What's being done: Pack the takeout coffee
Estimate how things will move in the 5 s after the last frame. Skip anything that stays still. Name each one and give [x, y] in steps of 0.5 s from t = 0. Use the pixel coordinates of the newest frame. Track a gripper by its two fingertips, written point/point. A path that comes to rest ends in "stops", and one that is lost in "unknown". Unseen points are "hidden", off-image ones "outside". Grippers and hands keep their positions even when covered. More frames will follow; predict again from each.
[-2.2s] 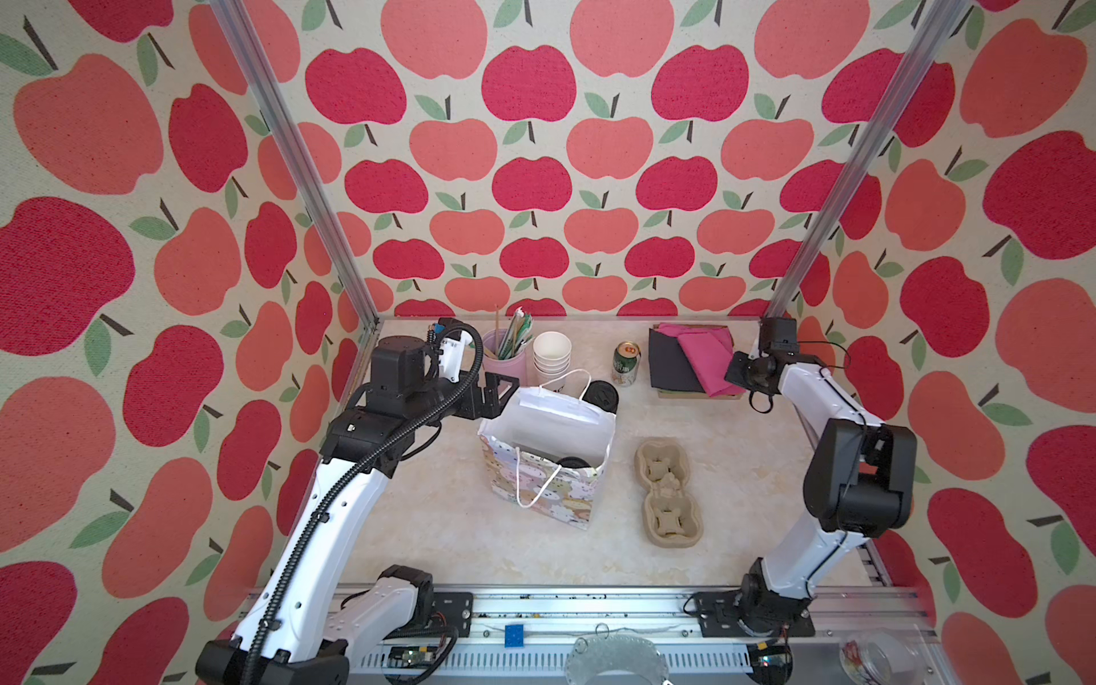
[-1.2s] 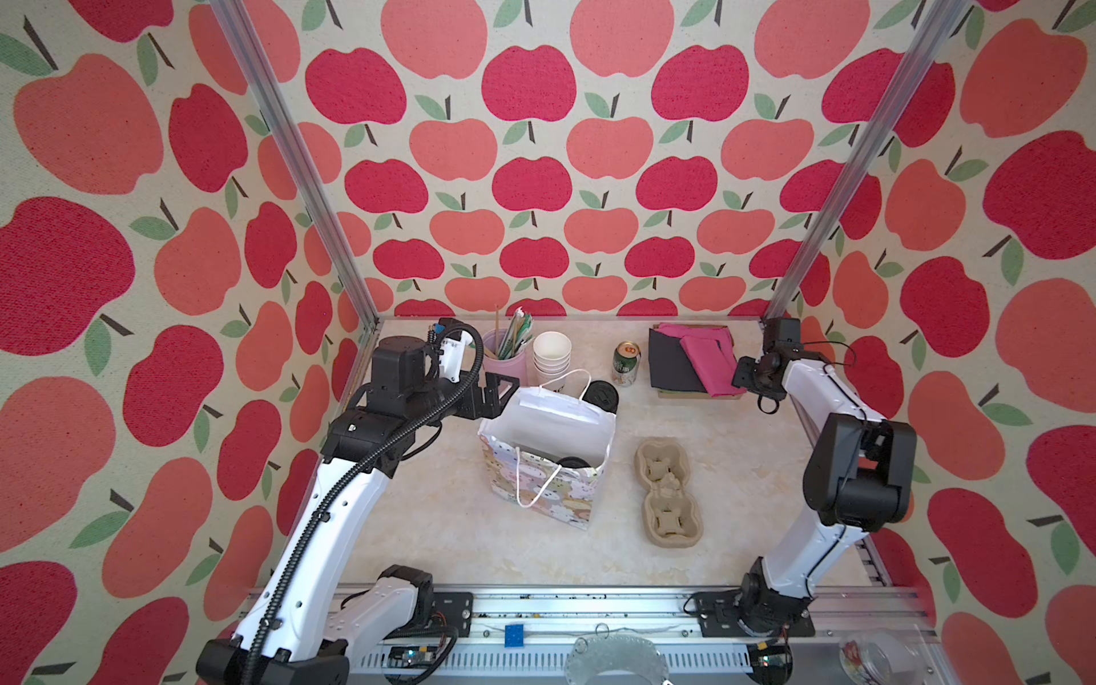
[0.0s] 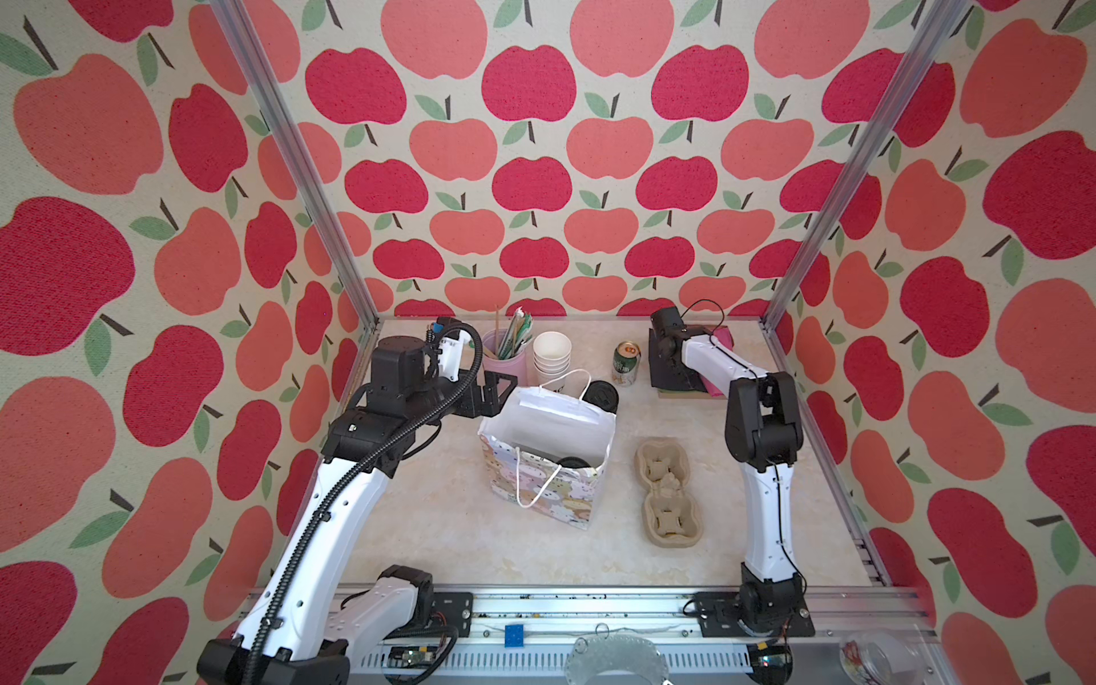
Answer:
pink napkin: [712, 361] [712, 361] [700, 341] [664, 313] [623, 356] [621, 365] [619, 373] [613, 376] [604, 374] [594, 372] [587, 375]
left gripper: [517, 378]/[498, 413] [516, 380]/[497, 413] [515, 382]/[495, 416] [529, 384]/[505, 421] [581, 399]/[551, 430] [585, 387]/[563, 408] [589, 375]/[574, 387] [585, 369]/[574, 378] [576, 367]/[566, 377] [567, 365]/[558, 375] [557, 365]/[548, 375]
right gripper: [668, 356]/[668, 370] [668, 356]/[668, 370] [692, 342]/[697, 351] [682, 325]/[687, 336] [639, 337]/[646, 348] [634, 347]/[641, 356] [629, 356]/[636, 365] [627, 363]/[634, 372] [629, 370]/[635, 378] [630, 376]/[635, 385] [630, 384]/[637, 392]

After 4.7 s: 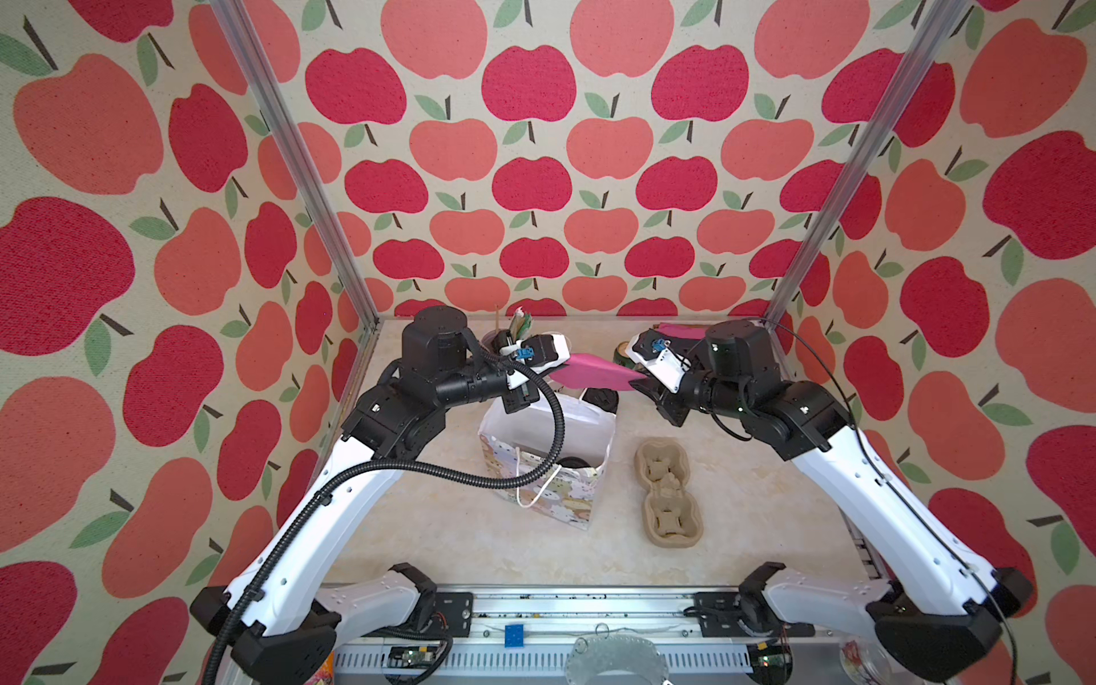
pink napkin: [591, 372] [583, 378] [549, 391] [532, 406] [525, 420] [539, 432] [542, 434] [529, 431] [529, 434] [538, 439] [539, 442]
left gripper: [563, 365]/[555, 375] [553, 366]/[545, 376] [529, 376]/[521, 388] [524, 390]/[515, 402] [527, 405]/[518, 415] [540, 417]/[530, 425] [544, 419]/[534, 427] [536, 414]/[525, 423] [535, 422]/[525, 430] [542, 433]/[531, 442] [546, 432]/[533, 440]
right gripper: [630, 378]/[635, 387] [630, 386]/[642, 398] [626, 394]/[655, 419] [622, 400]/[655, 429] [620, 404]/[652, 435] stops

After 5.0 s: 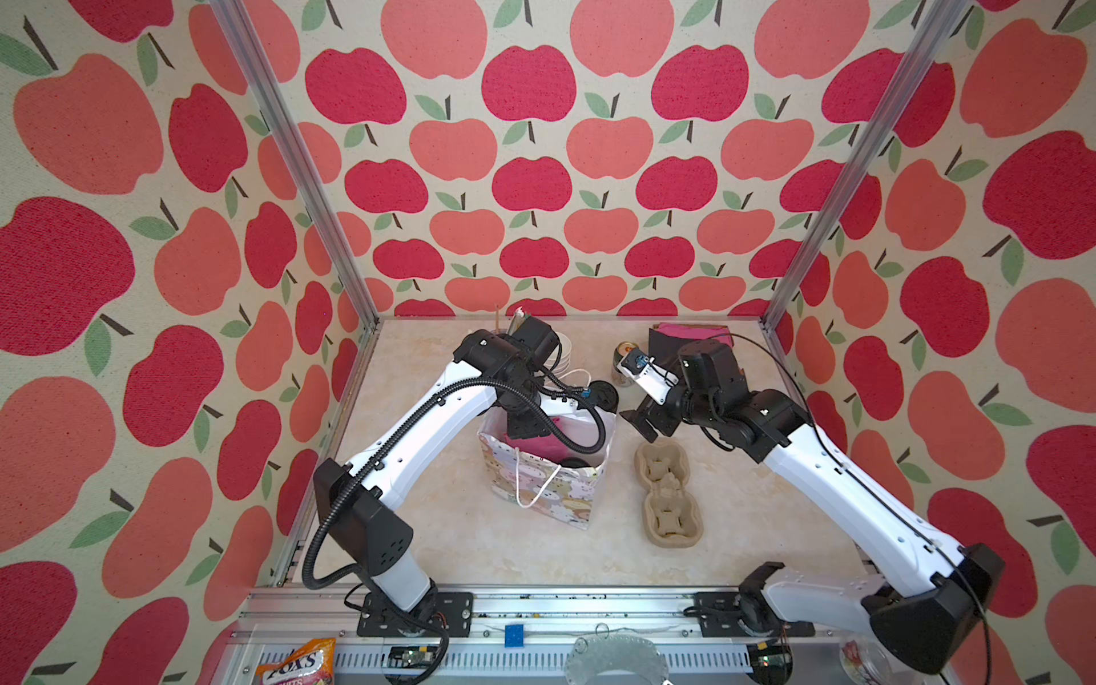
left gripper: [546, 432]/[533, 440] [555, 425]/[528, 438] [551, 409]/[522, 428] [525, 395]/[502, 425] [509, 386]/[490, 423] [509, 385]/[490, 423] [509, 384]/[490, 423] [505, 379]/[488, 420] [499, 376]/[485, 415] stops
right gripper: [620, 411]/[652, 442] [620, 411]/[652, 442] [627, 411]/[658, 440] [627, 425]/[654, 454] [623, 430]/[647, 459] [614, 423]/[633, 450] [605, 416]/[619, 442] [596, 406]/[607, 432] [592, 397]/[602, 423] [603, 387]/[612, 413] [606, 401]/[619, 426]

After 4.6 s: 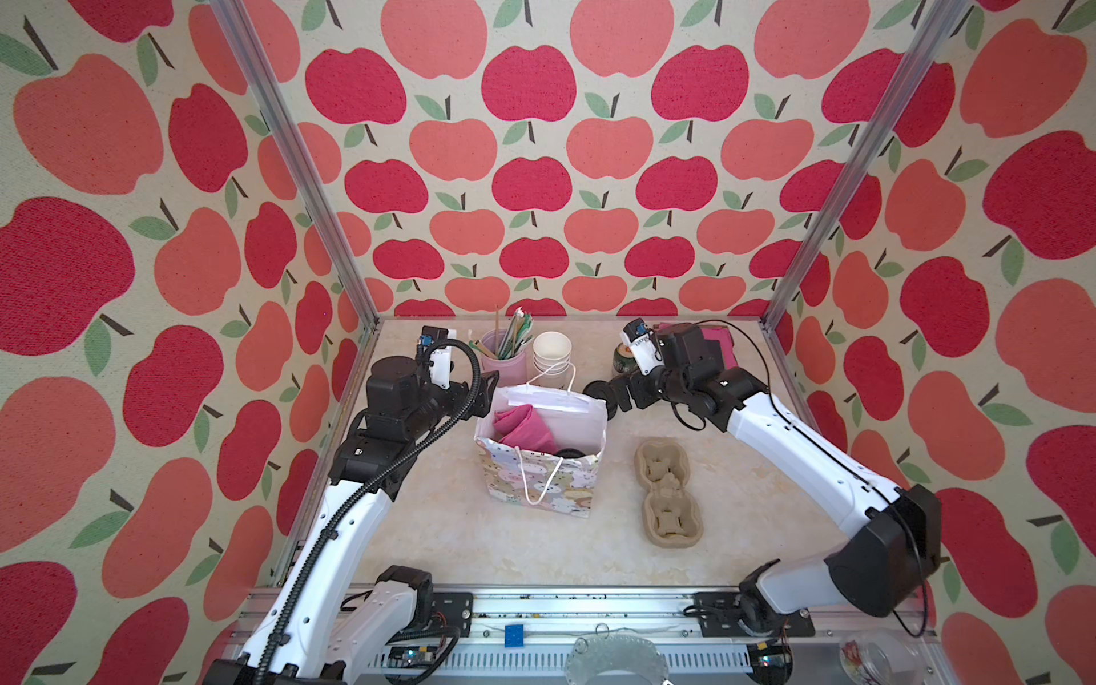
left gripper: [497, 373]/[483, 414] [494, 373]/[481, 414] [492, 372]/[480, 413] [491, 372]/[479, 413] [488, 372]/[476, 413] [470, 374]/[464, 413] [428, 382]/[436, 414] [417, 396]/[431, 423] [433, 408]/[444, 435] [444, 412]/[451, 440] [442, 404]/[450, 433]
right gripper: [606, 385]/[615, 411] [606, 405]/[620, 430] [605, 425]/[626, 448] [602, 426]/[623, 449] [599, 415]/[616, 439] [617, 407]/[632, 433] [673, 396]/[677, 421] [717, 409]/[713, 435] [705, 408]/[700, 435] stops

